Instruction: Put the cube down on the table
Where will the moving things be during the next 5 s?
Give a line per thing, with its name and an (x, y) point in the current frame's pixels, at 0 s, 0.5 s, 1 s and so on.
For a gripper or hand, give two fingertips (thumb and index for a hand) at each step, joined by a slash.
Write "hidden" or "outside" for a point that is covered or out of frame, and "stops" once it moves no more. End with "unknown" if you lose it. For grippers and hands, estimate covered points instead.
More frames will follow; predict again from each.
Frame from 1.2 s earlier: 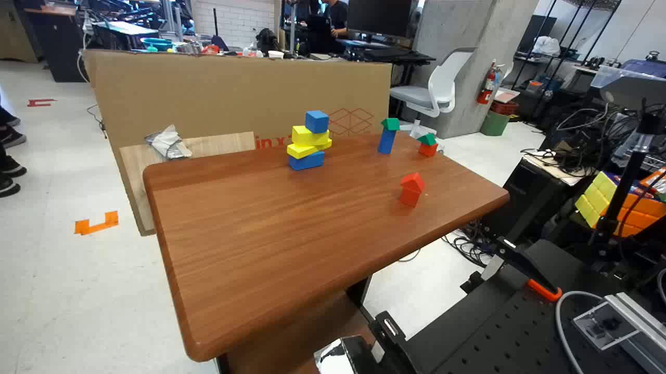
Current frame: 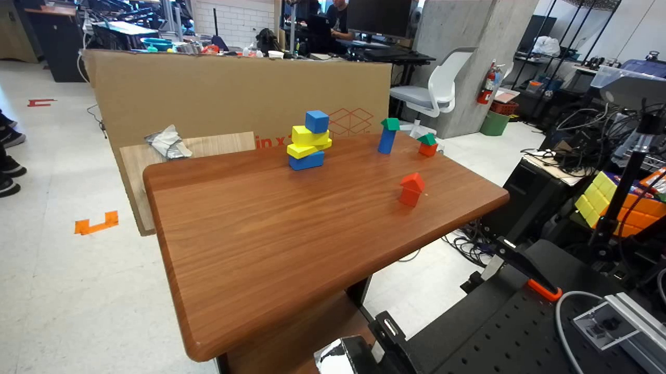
white cup: hidden hidden hidden hidden (643, 211) (625, 238) (612, 260) (609, 270) (606, 275) (600, 274) (597, 272)
black robot gripper: outside outside outside outside outside (327, 27)/(373, 36) (320, 60)/(367, 70) (312, 87)/(361, 92) (304, 110)/(355, 111) (300, 120)/(348, 116) (306, 123)/(338, 119)
human hand: outside outside outside outside (633, 196)/(618, 203) (604, 228)/(581, 236) (594, 246)/(578, 257) (623, 273)/(615, 279) (633, 283)/(630, 288) (624, 280)/(621, 285) (620, 278)/(617, 285)

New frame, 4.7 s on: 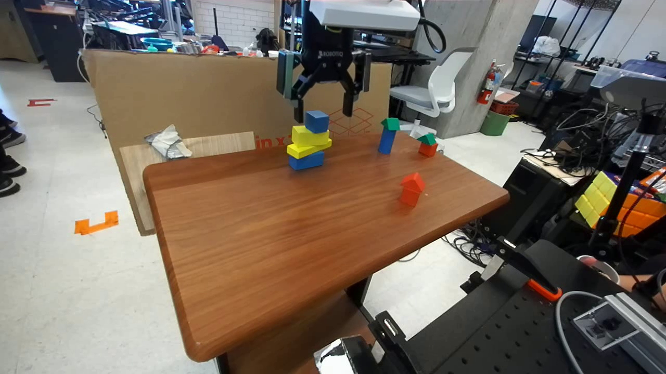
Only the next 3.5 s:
blue cube: (316, 122) (318, 122) (315, 115) (302, 127) (282, 152) (302, 189) (296, 197) (292, 197)
white cup: (597, 272) (597, 272) (635, 242) hidden hidden hidden hidden hidden
black robot gripper: (299, 122)/(347, 115) (310, 124)/(334, 120) (308, 117)/(329, 115) (293, 129)/(317, 127) (272, 155)/(300, 153) (294, 193)/(317, 188) (284, 201)/(311, 194) (255, 187)/(307, 177)
human hand: (620, 278)/(617, 285) (620, 278)/(617, 285) (628, 238)/(621, 248) outside outside outside outside (651, 214)/(635, 255)

